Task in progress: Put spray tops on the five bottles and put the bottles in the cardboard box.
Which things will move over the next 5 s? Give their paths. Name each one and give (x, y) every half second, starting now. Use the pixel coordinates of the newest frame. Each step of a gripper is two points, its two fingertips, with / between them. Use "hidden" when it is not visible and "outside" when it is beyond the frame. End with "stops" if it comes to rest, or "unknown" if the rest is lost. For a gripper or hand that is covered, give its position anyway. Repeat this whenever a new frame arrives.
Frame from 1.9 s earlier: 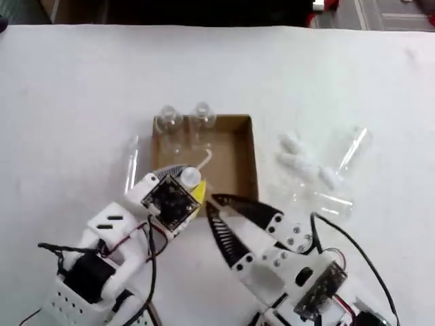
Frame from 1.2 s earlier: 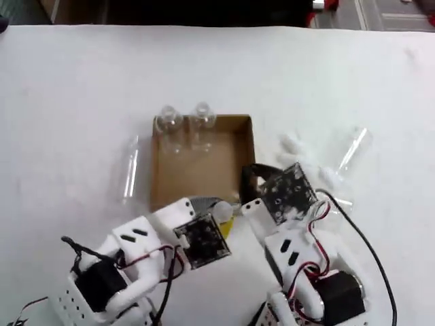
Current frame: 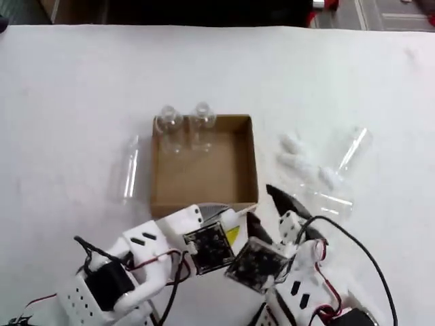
white spray top: (234, 216) (233, 216) (232, 217) (230, 218) (228, 221) (230, 219) (228, 209) (219, 201) (217, 201) (225, 217) (222, 214)
left gripper: (230, 206)/(240, 226) (229, 207)/(239, 227) (228, 207)/(238, 227) (227, 209)/(237, 229) (223, 212)/(234, 232) (226, 211)/(236, 231) (222, 200)/(232, 219) (209, 195)/(222, 214) (207, 194)/(221, 213) (221, 206)/(231, 227) (218, 203)/(229, 223)
right gripper: (248, 211)/(266, 184) (243, 218)/(254, 197) (238, 225)/(242, 211) (241, 220)/(245, 205) (236, 220)/(237, 207) (244, 234)/(245, 220) (246, 242)/(248, 228) (255, 208)/(261, 196) (237, 204)/(243, 192) (230, 201)/(237, 189) (228, 211)/(232, 197)

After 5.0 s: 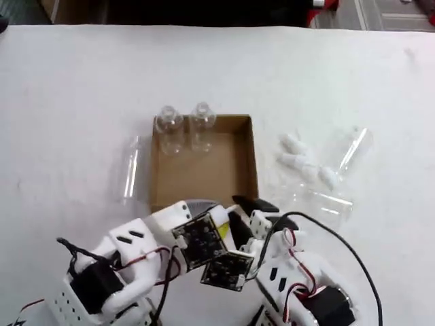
white spray top: (222, 214) (222, 215) (236, 217) (250, 220) (298, 214) hidden hidden hidden hidden hidden hidden
left gripper: (218, 203)/(229, 223) (220, 202)/(231, 223) (212, 207)/(226, 238) (205, 213)/(221, 254) (201, 208)/(221, 251) (176, 186)/(216, 219) (142, 165)/(195, 187) (106, 149)/(155, 154) (92, 141)/(137, 139) (93, 138)/(137, 135) (91, 138)/(133, 134)
right gripper: (228, 211)/(232, 197) (230, 211)/(235, 196) (248, 216)/(252, 204) (266, 222)/(270, 212) (312, 210)/(318, 200) (336, 216)/(343, 208) (343, 231)/(350, 224) (331, 206)/(340, 199) (311, 172)/(321, 166) (288, 141)/(299, 135) (294, 137)/(305, 131)

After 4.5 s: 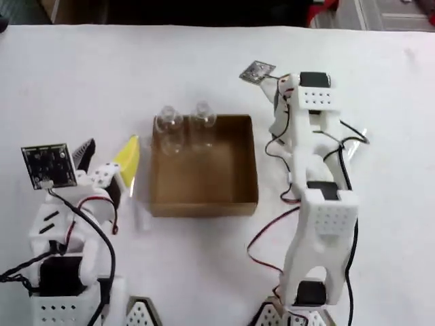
white spray top: hidden hidden hidden hidden hidden hidden hidden hidden hidden (311, 130) (324, 121)
white spray top: (296, 167) (297, 168) (297, 169) (298, 170) (298, 170) (297, 170) (294, 174) (286, 182) (280, 185) (275, 187) (275, 189)
left gripper: (93, 138)/(137, 135) (91, 138)/(133, 134) (88, 139)/(129, 132) (86, 139)/(127, 131) stops
right gripper: (288, 141)/(299, 135) (294, 137)/(305, 131) (301, 133)/(312, 128) (304, 127)/(316, 122) (303, 133)/(315, 129) (301, 139)/(314, 136) (296, 140)/(309, 138) (289, 128)/(304, 125) (294, 122)/(309, 121) (304, 119)/(319, 119) (317, 109)/(334, 109)

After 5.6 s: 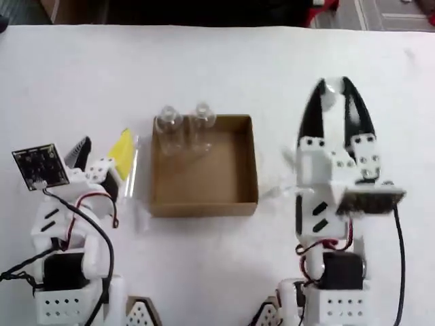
white spray top: (332, 92) (265, 78) (199, 63) (133, 49) (137, 57) (142, 69) (155, 77) (167, 81) (167, 87) (168, 92) (170, 97)
left gripper: (88, 136)/(128, 128) (75, 134)/(104, 129) (63, 132)/(81, 130) (51, 130)/(57, 130) stops
right gripper: (323, 77)/(344, 76) (253, 64)/(272, 59) (182, 51)/(199, 42) (112, 37)/(127, 24) (117, 47)/(131, 34) (123, 60)/(136, 47) (137, 68)/(150, 58) (152, 73)/(166, 65) (151, 78)/(164, 70) (154, 86)/(168, 77) (157, 94)/(172, 84)

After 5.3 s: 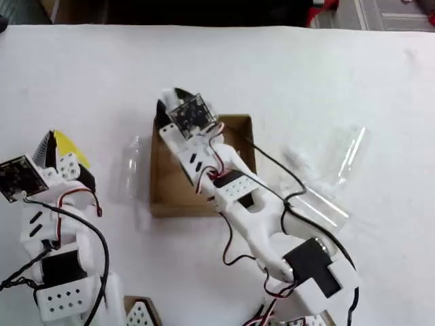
white spray top: (171, 101) (174, 110) (176, 112) stops
left gripper: (51, 130)/(57, 130) (51, 130)/(57, 130) (60, 128)/(70, 125) (97, 135)/(112, 136) (132, 141)/(152, 147) (152, 141)/(175, 151) (155, 140)/(180, 149) (158, 139)/(184, 148) (160, 140)/(188, 149) (163, 139)/(193, 148) (169, 141)/(191, 147)
right gripper: (159, 99)/(175, 88) (158, 103)/(177, 89) (158, 95)/(179, 80) (215, 111)/(228, 103) (264, 135)/(269, 133) (274, 155)/(279, 155) stops

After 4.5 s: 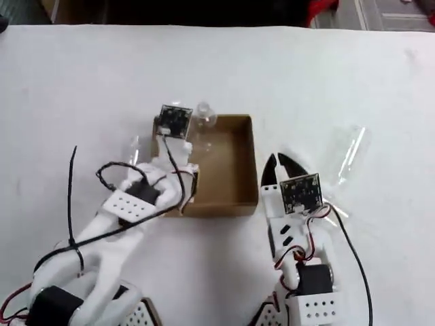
white spray top: (177, 115) (177, 115) (171, 106) (173, 106) (175, 107) (173, 103) hidden (173, 103) stops
left gripper: (163, 139)/(193, 148) (169, 141)/(191, 147) (160, 132)/(183, 139) (163, 133)/(185, 139) (165, 132)/(188, 138) (166, 129)/(189, 136) (162, 134)/(191, 144) (114, 144)/(149, 150) (73, 154)/(112, 153) (74, 162)/(112, 159) (78, 164)/(116, 162)
right gripper: (273, 153)/(279, 153) (273, 153)/(279, 153) (273, 153)/(279, 153) (273, 153)/(279, 153) (273, 153)/(278, 153) (271, 153)/(276, 153) (271, 153)/(276, 153) (271, 153)/(276, 153) (271, 153)/(276, 153) (273, 156)/(278, 155) (273, 182)/(280, 179)

